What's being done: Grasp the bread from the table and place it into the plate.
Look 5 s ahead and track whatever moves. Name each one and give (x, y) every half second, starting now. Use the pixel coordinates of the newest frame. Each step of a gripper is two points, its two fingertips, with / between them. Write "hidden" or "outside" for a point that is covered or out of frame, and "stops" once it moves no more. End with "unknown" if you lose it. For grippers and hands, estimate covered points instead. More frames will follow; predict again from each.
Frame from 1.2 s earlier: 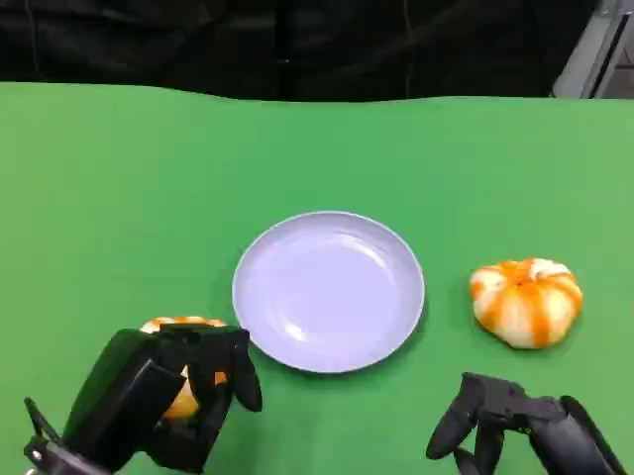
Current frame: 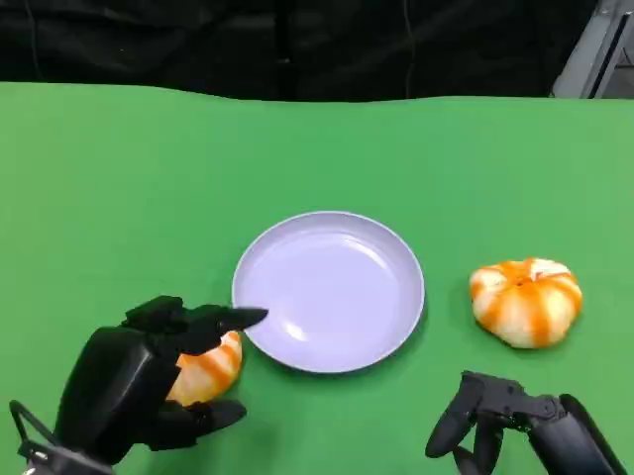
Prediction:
orange-striped round bread: (187, 364) (187, 364) (187, 364) (189, 362) (191, 343) (193, 320) (206, 290) (277, 275) (321, 300) (342, 321) (342, 321)
left gripper: (243, 409)/(266, 314) (227, 415)/(236, 292) (214, 418)/(215, 277) (209, 396)/(221, 309) (210, 370)/(222, 309) (213, 344)/(223, 300) (227, 318)/(233, 278) (289, 310)/(306, 268) (319, 336)/(347, 246) (314, 351)/(344, 240) (273, 336)/(291, 262)
right gripper: (457, 450)/(430, 454) (454, 451)/(428, 456) (451, 451)/(424, 456) (449, 449)/(422, 454) (450, 447)/(422, 452) (451, 445)/(423, 449) (450, 443)/(421, 447) (449, 442)/(419, 446) (447, 441)/(417, 446) (445, 439)/(416, 445) (444, 436)/(415, 441)

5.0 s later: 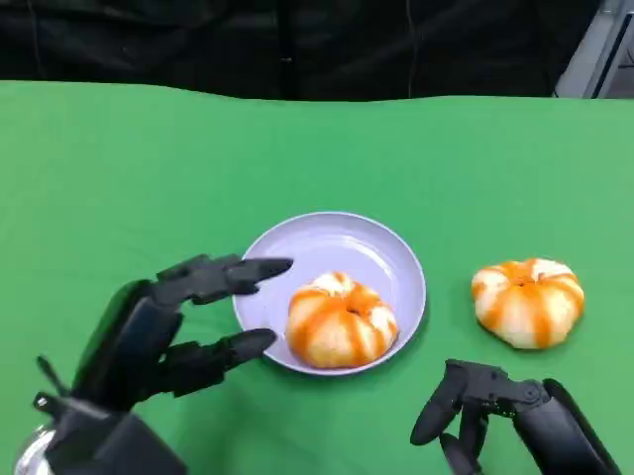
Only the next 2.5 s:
left gripper: (273, 336)/(291, 262) (242, 356)/(271, 339) (228, 367)/(263, 368) (210, 380)/(243, 382) (194, 405)/(224, 408) (181, 426)/(209, 428)
right gripper: (444, 436)/(415, 441) (466, 417)/(438, 420) (487, 392)/(456, 391) (492, 400)/(462, 401) (502, 425)/(469, 425) (509, 445)/(474, 444)

